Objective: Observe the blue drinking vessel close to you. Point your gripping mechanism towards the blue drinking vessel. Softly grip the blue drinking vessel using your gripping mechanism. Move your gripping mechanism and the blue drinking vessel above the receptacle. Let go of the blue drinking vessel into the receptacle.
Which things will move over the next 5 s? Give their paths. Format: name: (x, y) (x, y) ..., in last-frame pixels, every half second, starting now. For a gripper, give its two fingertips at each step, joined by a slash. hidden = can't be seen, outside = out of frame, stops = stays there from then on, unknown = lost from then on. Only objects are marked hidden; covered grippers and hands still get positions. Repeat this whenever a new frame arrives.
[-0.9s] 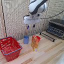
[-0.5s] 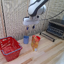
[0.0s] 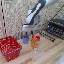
blue cup: (26, 40) (26, 40) (26, 40) (27, 40) (25, 37) (24, 29) (20, 27) (16, 24) (9, 31) (6, 38) (7, 43)
gripper: (32, 34)/(27, 34) (32, 38)/(27, 38) (32, 39)/(27, 40) (30, 39)/(29, 40) (28, 36)/(28, 36) (26, 29)/(26, 29) (22, 25)/(22, 25) (18, 23)/(18, 23) (12, 26)/(12, 26) (7, 38)/(7, 38) (9, 43)/(9, 43)

